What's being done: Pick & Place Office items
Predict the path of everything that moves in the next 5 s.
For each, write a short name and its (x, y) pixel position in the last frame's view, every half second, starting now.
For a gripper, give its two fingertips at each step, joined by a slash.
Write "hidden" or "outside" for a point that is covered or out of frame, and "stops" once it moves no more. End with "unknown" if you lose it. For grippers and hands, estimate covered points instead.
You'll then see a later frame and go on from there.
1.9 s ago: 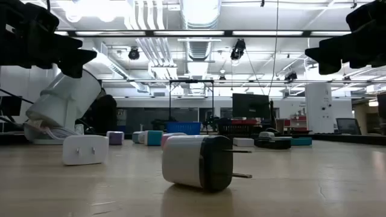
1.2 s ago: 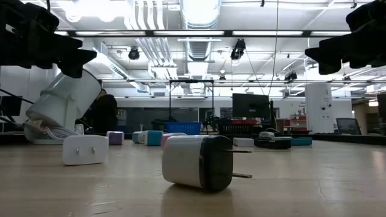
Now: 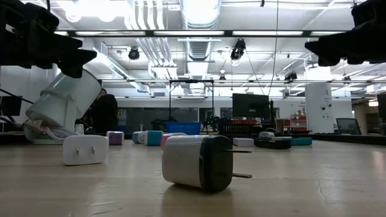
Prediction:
robot's right gripper: (317, 45)/(305, 50) (306, 59)/(298, 64) (305, 63)/(304, 71) (303, 61)/(304, 67) (310, 64)/(311, 70) (318, 75)/(322, 78) (332, 77)/(338, 81) (353, 81)/(363, 84) (360, 81)/(371, 85) (366, 81)/(382, 84) outside

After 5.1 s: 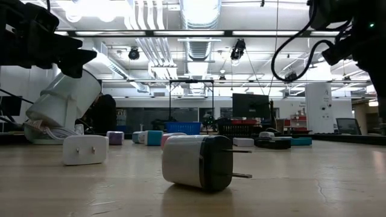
flat black adapter: (274, 144) (274, 144) (274, 144) (272, 144) (265, 144) stops

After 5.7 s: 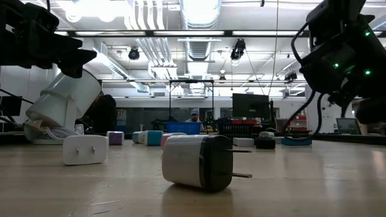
flat black adapter: (265, 144) (265, 144) (253, 144) (244, 144) stops
robot's right gripper: outside outside outside (356, 130)/(356, 130) (340, 122)/(340, 122) (346, 110)/(346, 110) (355, 110)/(357, 108) (352, 105)/(359, 102) (346, 116)/(352, 112) (349, 121)/(356, 116) (344, 122)/(356, 114)

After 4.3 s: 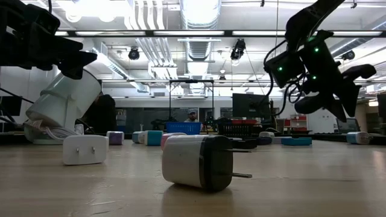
blue and white charger plug: (358, 138) (358, 138) (358, 138) (358, 138) (358, 138) (352, 138) (347, 138) (342, 137) stops
robot's right gripper: (347, 120)/(353, 115) (346, 121)/(356, 115) (339, 124)/(353, 115) (351, 128)/(366, 118) (347, 136)/(363, 128) (350, 144)/(365, 136) (346, 142)/(362, 134) (333, 137)/(349, 130) (335, 137)/(351, 131) (335, 143)/(350, 137) (335, 142)/(346, 138)

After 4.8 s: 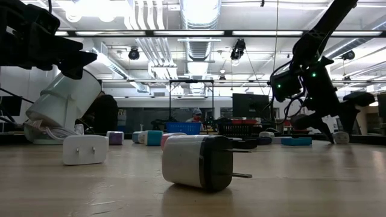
blue and white charger plug: (341, 137) (341, 137) (341, 135) (325, 123) (300, 104) (256, 84) (226, 88) (206, 99) (193, 113) hidden hidden
robot's right gripper: (334, 143)/(349, 137) (336, 142)/(346, 138) (337, 139)/(346, 135) (329, 129)/(339, 126) (299, 107)/(308, 108) (246, 77)/(251, 80) (216, 83)/(220, 86) (199, 97)/(203, 99) (186, 107)/(189, 109) (180, 108)/(185, 110) (180, 109)/(186, 111)

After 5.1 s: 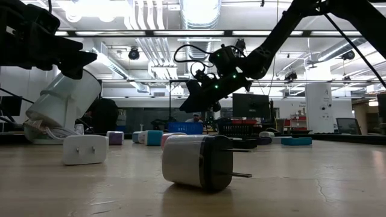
robot's right gripper: (180, 109)/(186, 111) (182, 97)/(187, 100) (228, 95)/(232, 97) (253, 107)/(256, 107) (266, 120)/(268, 120) (266, 120)/(268, 120) (262, 120)/(265, 120) (265, 131)/(267, 130) (265, 133)/(267, 132) (266, 134)/(268, 133) (264, 125)/(266, 125)

